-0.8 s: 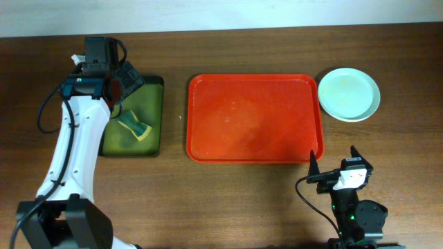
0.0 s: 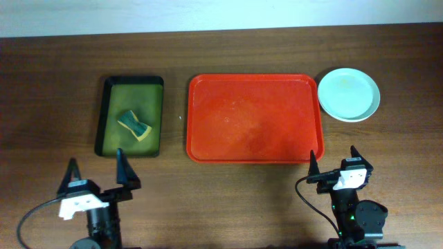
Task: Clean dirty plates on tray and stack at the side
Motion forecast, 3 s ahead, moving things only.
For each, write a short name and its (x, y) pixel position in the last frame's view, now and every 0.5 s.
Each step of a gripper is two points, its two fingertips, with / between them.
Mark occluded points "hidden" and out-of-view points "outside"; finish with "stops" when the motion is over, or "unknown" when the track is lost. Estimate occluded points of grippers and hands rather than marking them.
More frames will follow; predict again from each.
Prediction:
robot's left gripper: (74, 159)/(117, 149) (99, 162)/(137, 155) (102, 161)/(140, 156) stops

